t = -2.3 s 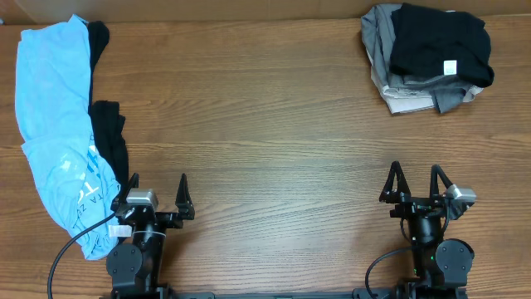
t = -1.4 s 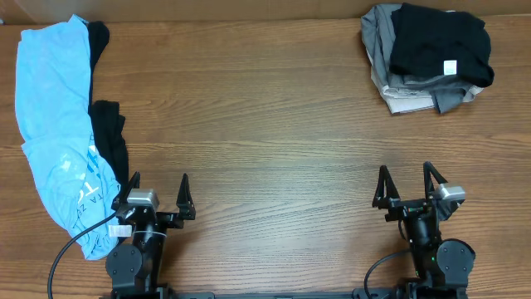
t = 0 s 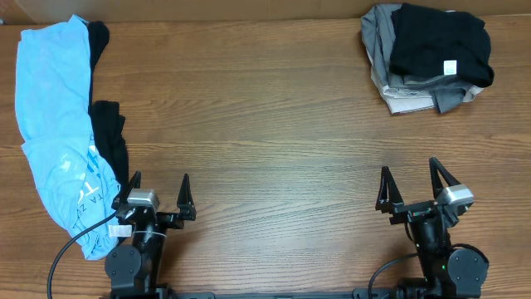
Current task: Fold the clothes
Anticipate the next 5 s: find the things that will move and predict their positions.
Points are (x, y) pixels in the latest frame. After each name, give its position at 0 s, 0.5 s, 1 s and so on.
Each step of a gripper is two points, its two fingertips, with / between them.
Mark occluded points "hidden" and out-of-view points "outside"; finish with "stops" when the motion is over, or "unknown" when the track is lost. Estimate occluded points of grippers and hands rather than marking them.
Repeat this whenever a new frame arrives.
robot's left gripper: (140, 173)/(185, 174) (136, 174)/(181, 174) (133, 179)/(177, 176) (132, 178)/(176, 175) (125, 151)/(173, 150) (134, 132)/(179, 134) (101, 162)/(137, 151) (101, 174)/(124, 165) (106, 178)/(123, 170) (106, 179)/(120, 172) (88, 186)/(109, 172)
robot's right gripper: (385, 167)/(430, 158) (383, 168)/(427, 162) (380, 172)/(423, 168) (383, 168)/(427, 162) (383, 147)/(429, 136) (355, 121)/(389, 114) (346, 124)/(372, 120) (347, 124)/(371, 120) (341, 125)/(364, 122) stops

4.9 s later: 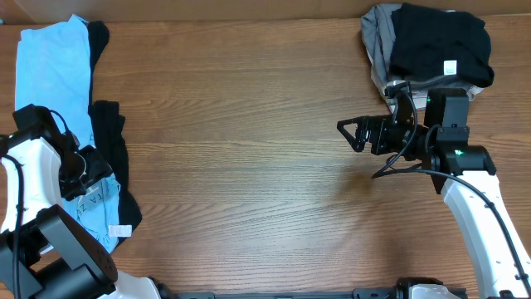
light blue t-shirt: (66, 140) (66, 140) (66, 140) (66, 140) (66, 140) (66, 140) (80, 123) (102, 96) (124, 68) (207, 51) (253, 93)
robot's left gripper: (88, 189)/(110, 174) (86, 172)/(101, 162) (114, 165)/(126, 160) (108, 170)/(120, 165) (107, 173)/(117, 169) (104, 174)/(114, 170) (109, 175)/(109, 175) (94, 125)/(94, 125) outside outside outside
robot's right gripper: (339, 125)/(366, 122) (339, 125)/(368, 121) (340, 124)/(370, 121) (341, 124)/(371, 121) (342, 124)/(372, 121) (342, 123)/(373, 121) (343, 123)/(374, 120) (345, 122)/(374, 119) (340, 116)/(362, 110) (315, 112)/(336, 100) (267, 127)/(292, 111)

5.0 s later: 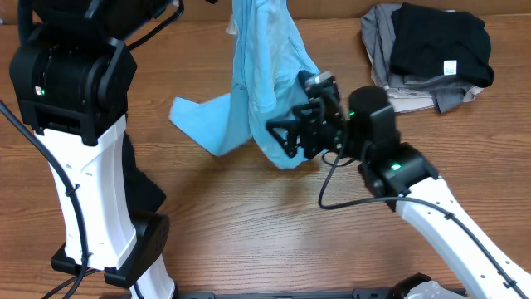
light blue t-shirt: (253, 93) (256, 87) (259, 87) (273, 84) (307, 76) (224, 126) (228, 120) (268, 60) (275, 37) (273, 68) (280, 102)
robot's left gripper: outside outside outside outside outside outside outside outside outside (131, 39)/(131, 39) (142, 96)/(142, 96)
robot's right gripper: (267, 127)/(292, 111) (242, 126)/(276, 114) (237, 120)/(264, 112) (312, 121)/(312, 121) (444, 86)/(444, 86) (482, 90)/(482, 90) outside outside outside (384, 59)/(384, 59) (394, 135)/(394, 135)

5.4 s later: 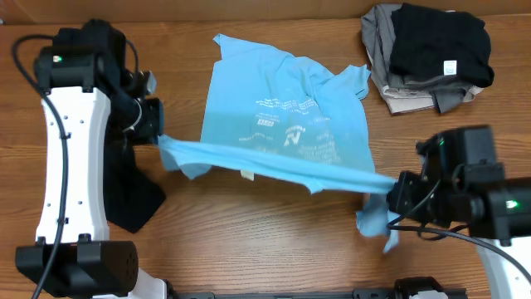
light blue t-shirt: (286, 129) (290, 141) (292, 148) (292, 148) (292, 148) (292, 148) (290, 148) (249, 139) (227, 135) stops
robot's left gripper: (156, 142)/(156, 142) (167, 178)/(173, 176) (163, 161)/(195, 159) (169, 77)/(207, 81) (203, 19)/(235, 27) (233, 47)/(244, 50) (232, 69)/(233, 70) (152, 96)/(161, 94) (131, 115)/(149, 108) (117, 68)/(141, 60) (127, 54)/(151, 47)
robot's right gripper: (390, 200)/(390, 200) (381, 229)/(383, 230) (366, 220)/(393, 237) (342, 177)/(370, 189) (323, 170)/(351, 179) (324, 171)/(351, 180) (324, 171)/(351, 180) (321, 162)/(348, 170) (319, 170)/(342, 179) (346, 181)/(346, 181) (319, 163)/(334, 167)

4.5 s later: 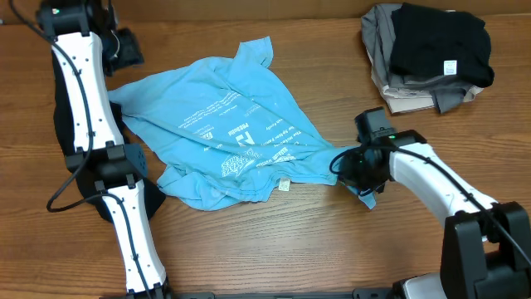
light blue t-shirt: (227, 135) (227, 135) (229, 135) (262, 132) (284, 131) (287, 131) (287, 131) (287, 131) (284, 130) (281, 128) (278, 127)
robot's left gripper: (117, 68)/(141, 60) (127, 54)/(151, 47) (143, 30)/(172, 29) (134, 30)/(172, 30) (133, 40)/(175, 39) (111, 55)/(148, 48) (126, 101)/(154, 94) (137, 110)/(156, 105) (150, 109)/(150, 109) (142, 91)/(143, 90) (134, 75)/(134, 75)
robot's right gripper: (346, 181)/(346, 181) (319, 163)/(334, 167) (316, 175)/(329, 179) (381, 148)/(393, 156) (433, 129)/(442, 141) (390, 139)/(408, 149) (351, 168)/(372, 175) (331, 184)/(352, 190) (327, 184)/(346, 189) (294, 186)/(314, 189) (282, 188)/(308, 190)

